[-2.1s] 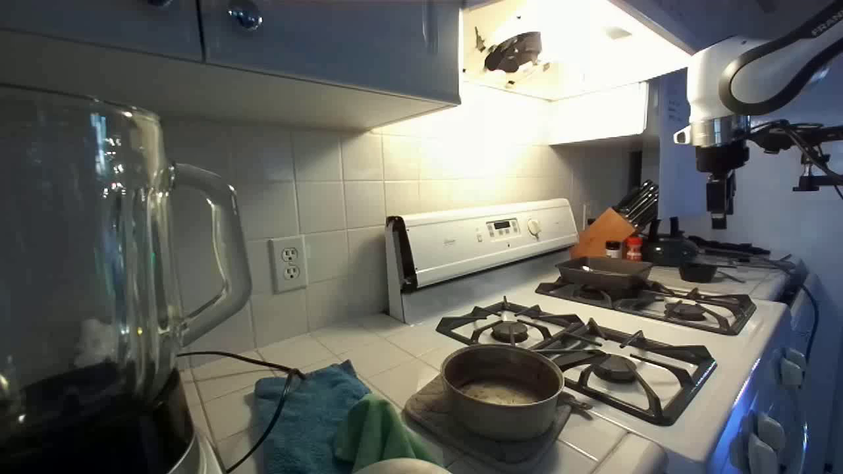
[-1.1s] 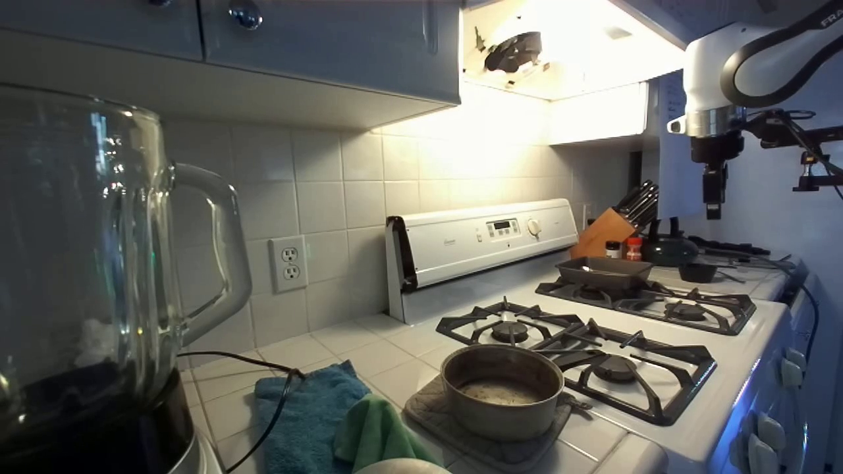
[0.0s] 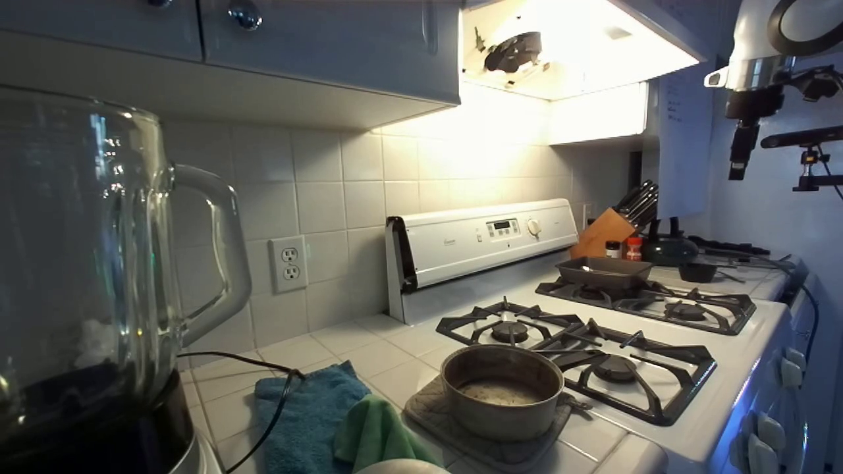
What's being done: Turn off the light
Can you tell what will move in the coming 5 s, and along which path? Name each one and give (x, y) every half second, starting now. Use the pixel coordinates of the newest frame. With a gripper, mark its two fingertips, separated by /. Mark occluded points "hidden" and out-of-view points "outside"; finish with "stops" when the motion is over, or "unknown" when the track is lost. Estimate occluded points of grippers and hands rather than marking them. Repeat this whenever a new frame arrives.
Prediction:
gripper: (740, 167)/(736, 180) (754, 154)/(754, 164) (768, 133)/(767, 142) (768, 112)/(765, 120) (745, 90)/(739, 100) (728, 67)/(720, 78) (724, 40)/(711, 51) (721, 14)/(703, 23) outside/(698, 3) outside outside

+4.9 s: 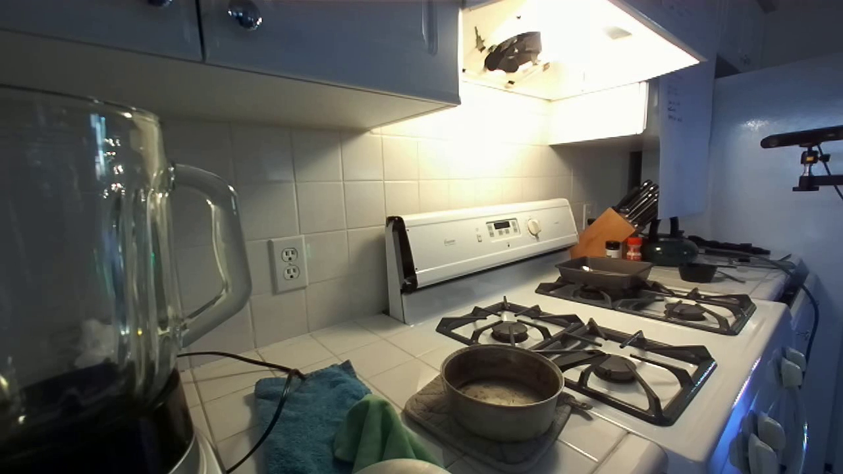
gripper: outside outside outside outside outside outside outside/(650, 2) (668, 6)/(646, 8) (663, 9)/(641, 12) (661, 12)/(639, 15) (652, 18)/(638, 20)

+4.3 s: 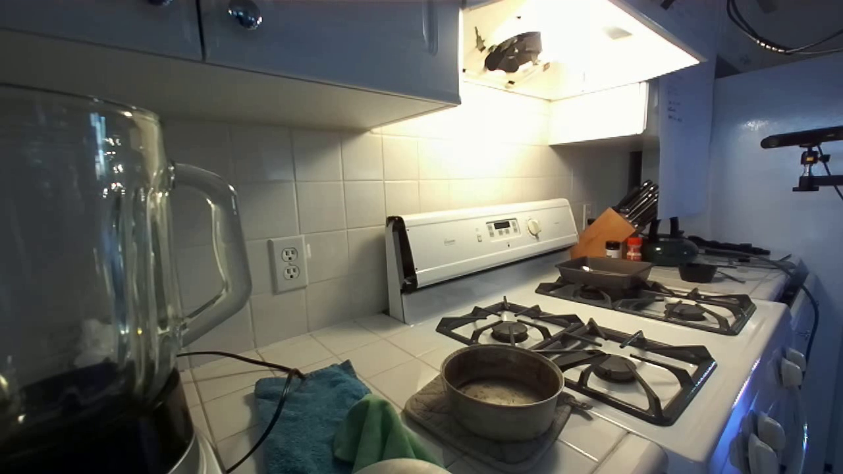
gripper: (661, 11)/(639, 14) (657, 17)/(639, 19) (652, 18)/(638, 20) (648, 20)/(636, 22) (641, 21)/(637, 22) stops

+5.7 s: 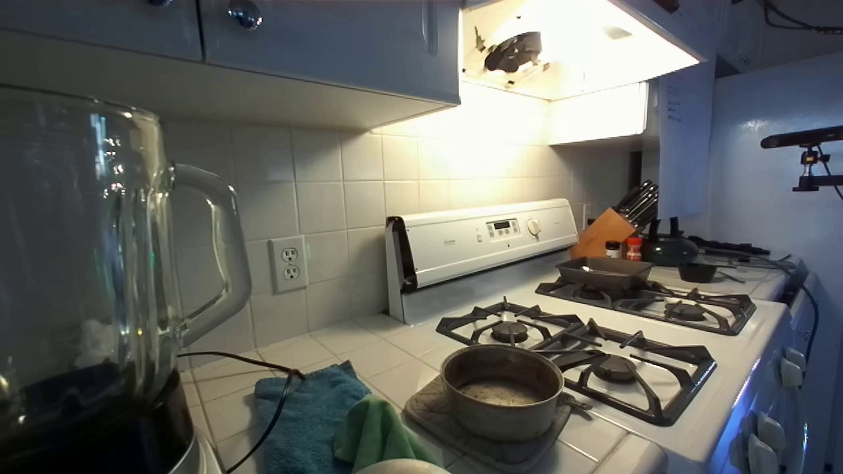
gripper: (639, 19)/(638, 23) (638, 18)/(638, 23) (638, 17)/(638, 23) (637, 17)/(638, 23) (642, 2)/(643, 23) (652, 5)/(650, 28) (647, 26)/(646, 34) (648, 30)/(648, 30) (649, 21)/(648, 28) (650, 16)/(647, 27) (642, 18)/(639, 26)

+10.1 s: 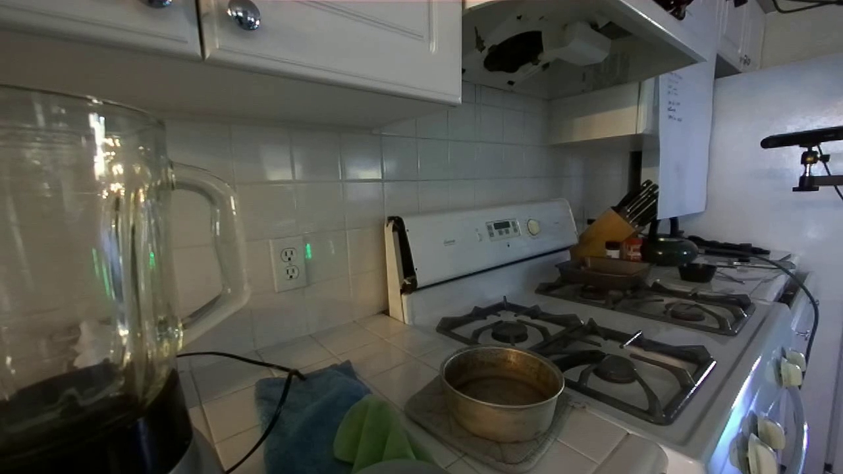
gripper: (639, 20)/(639, 24) (633, 7)/(634, 22) outside/(642, 22) outside/(665, 27) outside/(668, 23) outside/(679, 1) outside outside outside outside (801, 10)/(788, 13)

